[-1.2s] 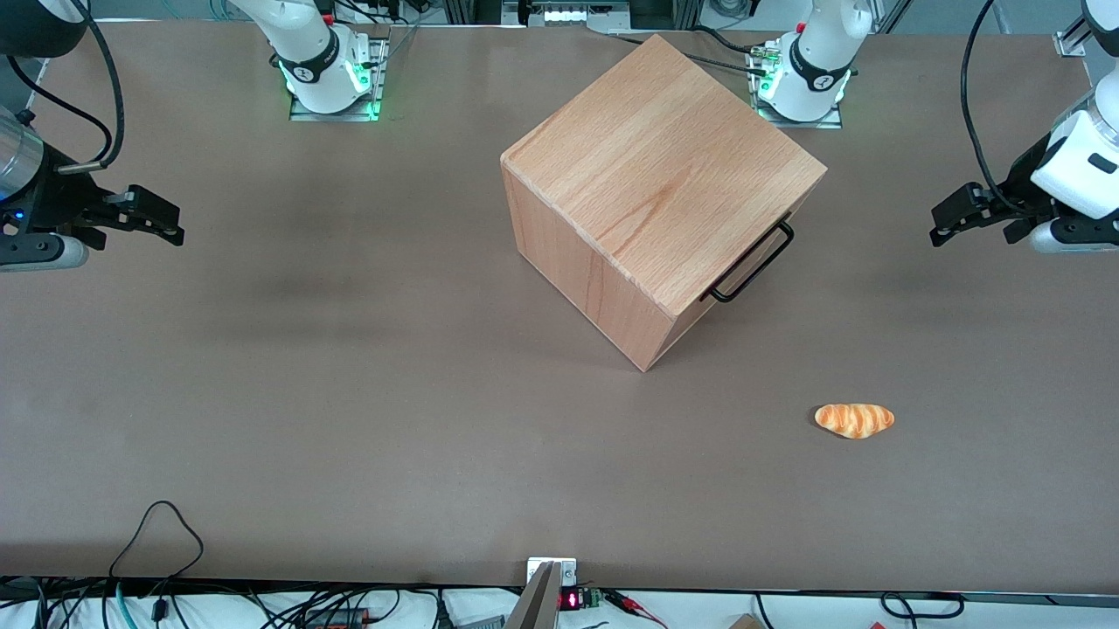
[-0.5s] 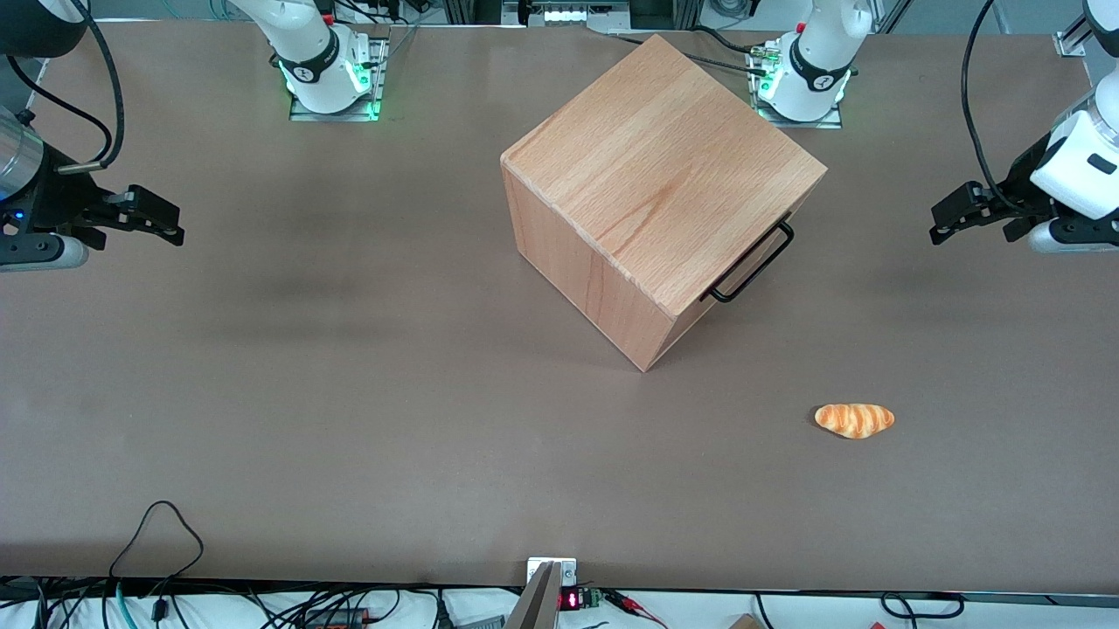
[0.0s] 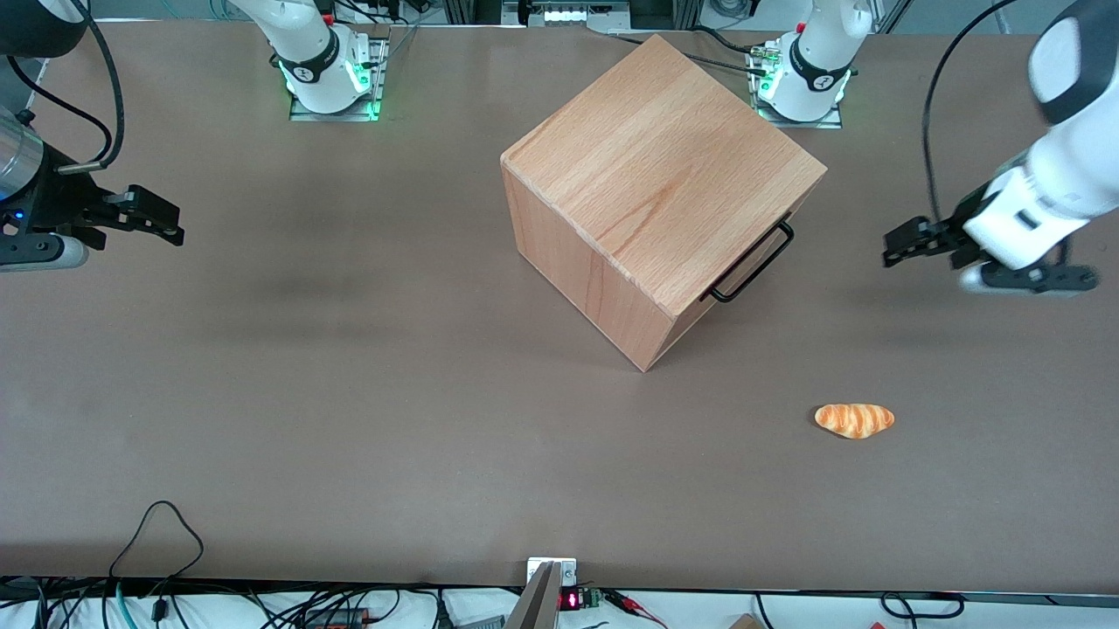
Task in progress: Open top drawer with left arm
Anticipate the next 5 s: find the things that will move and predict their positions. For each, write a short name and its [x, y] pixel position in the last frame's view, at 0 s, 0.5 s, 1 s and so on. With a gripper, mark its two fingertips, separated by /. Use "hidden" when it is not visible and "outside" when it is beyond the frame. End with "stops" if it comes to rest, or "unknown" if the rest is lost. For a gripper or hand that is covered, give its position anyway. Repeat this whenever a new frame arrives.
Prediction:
wooden top drawer with black handle: [684, 210] [684, 210] [684, 210] [684, 210] [684, 210] [684, 210] [684, 210] [688, 213] [718, 240] [765, 281] [788, 300]
gripper: [890, 257]/[954, 258] [819, 265]/[875, 285] [772, 256]/[822, 285] [762, 262]/[807, 295] [760, 259]/[801, 297] [760, 259]/[796, 300] [758, 257]/[793, 298] [757, 263]/[792, 304] [787, 288]/[827, 325] [855, 325]/[904, 355] [876, 339]/[930, 364]

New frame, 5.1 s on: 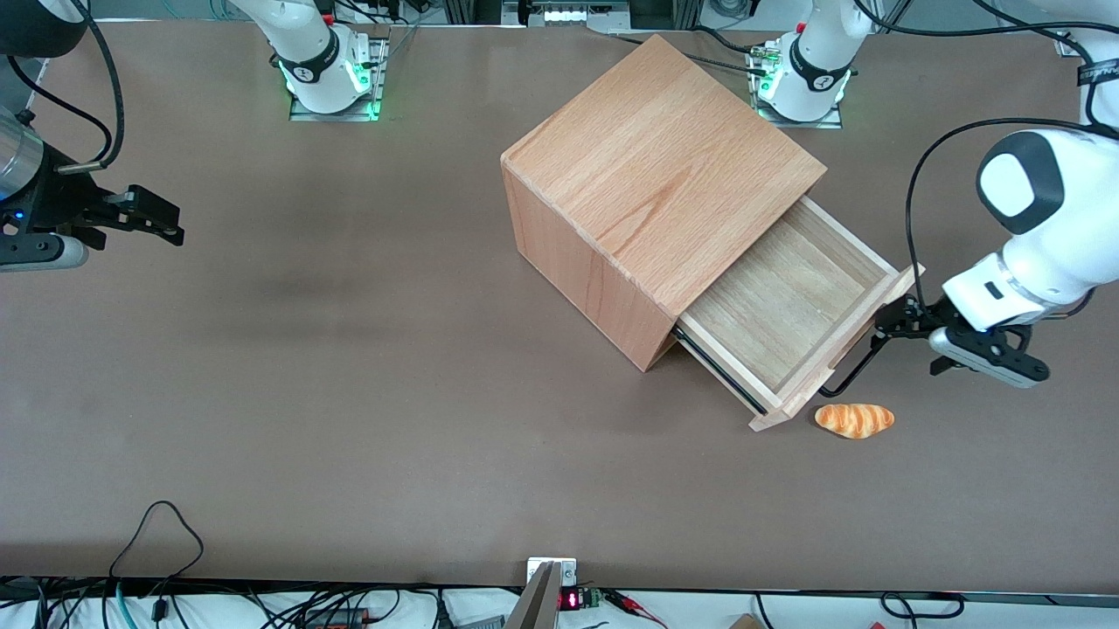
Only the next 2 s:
gripper: [879, 341]/[934, 365] [901, 325]/[960, 345] [961, 246]/[1030, 258] [967, 241]/[1037, 251] [968, 241]/[1039, 251]

